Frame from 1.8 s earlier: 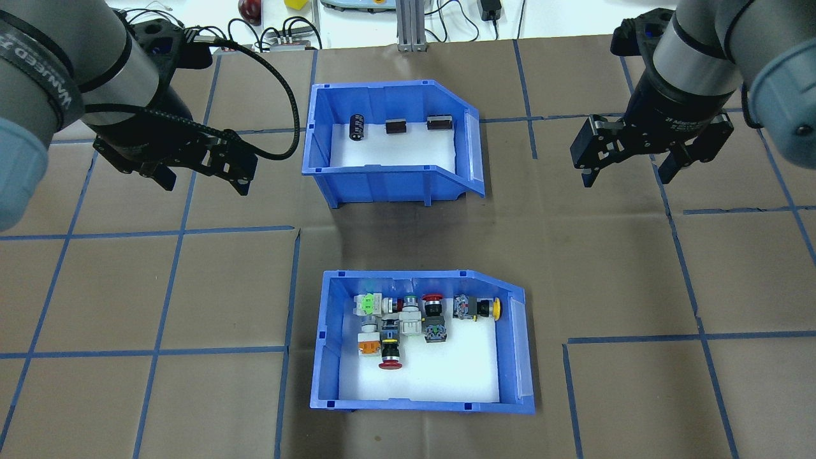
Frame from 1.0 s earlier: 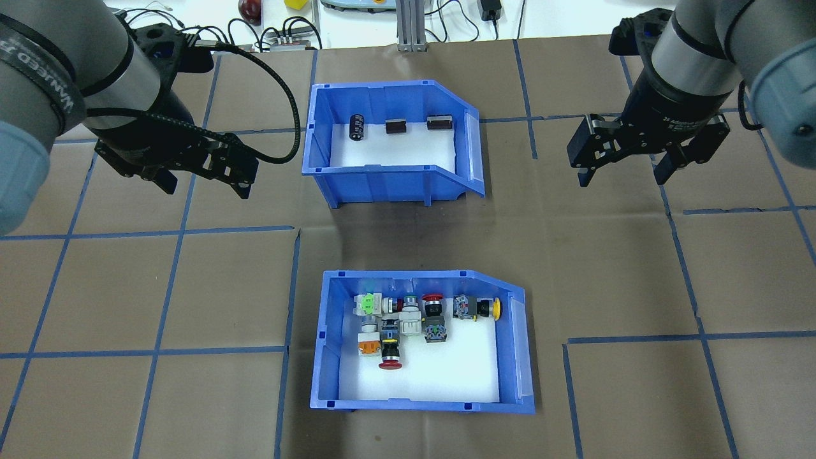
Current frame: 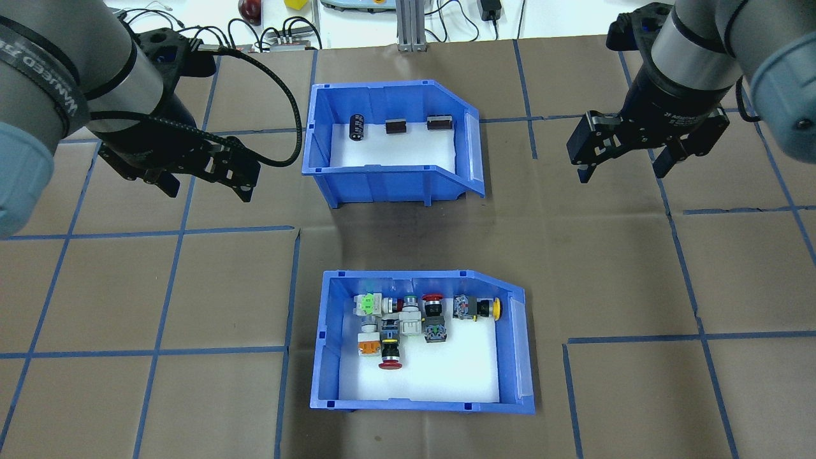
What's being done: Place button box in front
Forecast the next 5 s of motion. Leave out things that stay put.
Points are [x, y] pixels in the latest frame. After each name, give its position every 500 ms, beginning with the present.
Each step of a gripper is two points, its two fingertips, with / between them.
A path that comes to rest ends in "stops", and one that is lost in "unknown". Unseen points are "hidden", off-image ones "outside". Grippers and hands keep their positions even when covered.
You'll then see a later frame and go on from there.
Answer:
blue bin with black capacitors: [394, 143] [394, 143] [394, 143] [394, 143] [394, 143] [394, 143] [394, 143] [394, 143] [397, 139] [413, 124] [482, 96]
robot's left gripper: [180, 191]/[248, 195] [188, 193]/[255, 193] [200, 221]/[264, 193] [238, 311]/[290, 260] [289, 381]/[322, 314] [336, 425]/[351, 353] [355, 447]/[360, 373] [358, 452]/[359, 379] [374, 445]/[374, 376] [390, 436]/[389, 376] [401, 423]/[402, 397]
robot's right gripper: [582, 174]/[652, 168] [573, 154]/[633, 138] [556, 141]/[599, 111] [501, 134]/[525, 94] [431, 164]/[438, 120] [378, 189]/[379, 146] [372, 200]/[371, 159] [374, 189]/[374, 178] [376, 181]/[376, 178] [394, 163]/[394, 160] [467, 129]/[467, 126]

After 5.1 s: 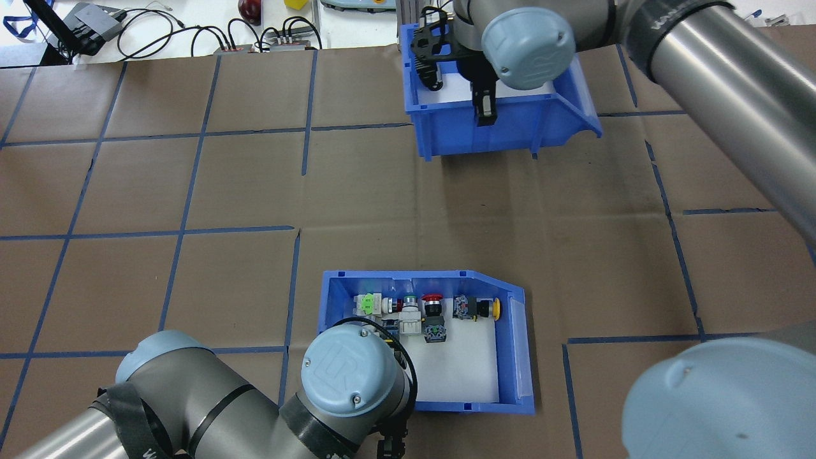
blue bin with black capacitors: [498, 89] [588, 89] [656, 124] [675, 162] [675, 183] [675, 186] [675, 187] [675, 191] [667, 212] [651, 244] [615, 264]
blue bin with push buttons: [422, 340] [426, 332] [404, 284] [389, 219] [417, 159] [427, 143] stops
robot's left gripper: [402, 420]/[403, 402] [409, 398]/[409, 398] [391, 349]/[391, 349] [375, 269]/[375, 269] [407, 202]/[407, 202] [416, 191]/[416, 182] [409, 195]/[410, 162] [387, 191]/[400, 148] [305, 185]/[351, 150] [229, 172]/[295, 158] [184, 206]/[254, 202]
robot's right gripper: [484, 123]/[484, 119] [578, 118]/[577, 115] [654, 160]/[653, 157] [679, 211]/[678, 206] [674, 232]/[673, 228] [673, 233]/[671, 228] [672, 235]/[671, 231] [673, 239]/[672, 234] [670, 264]/[669, 259] [655, 299]/[654, 294] [606, 323]/[605, 316]

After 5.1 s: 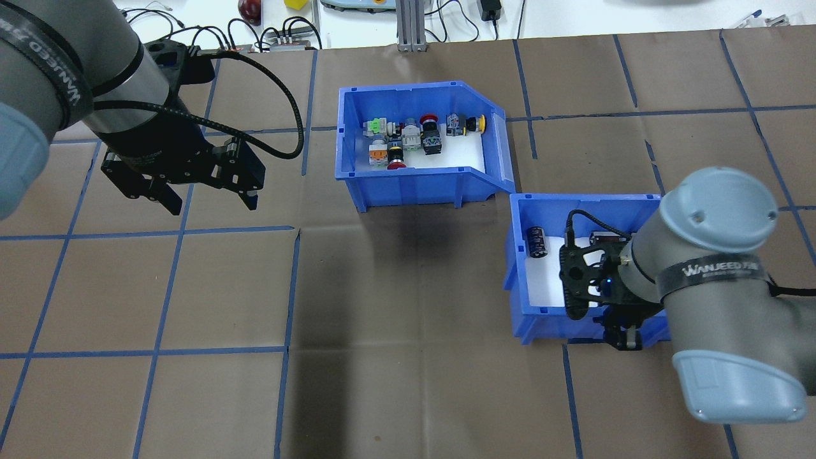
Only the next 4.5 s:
blue bin with black capacitors: [607, 268] [535, 272] [480, 282] [466, 289] stops
robot's left gripper: [181, 209]/[251, 204] [162, 226]/[235, 221] [152, 235]/[226, 230] [150, 232]/[225, 227] [148, 227]/[223, 222] stops
robot's right gripper: [592, 326]/[591, 320] [521, 334]/[520, 327] [462, 348]/[462, 340] [448, 378]/[446, 320] [456, 363]/[454, 305] [477, 320]/[479, 261] [540, 256]/[556, 203] [577, 192]/[625, 155] [581, 166]/[648, 153] [584, 176]/[654, 174]

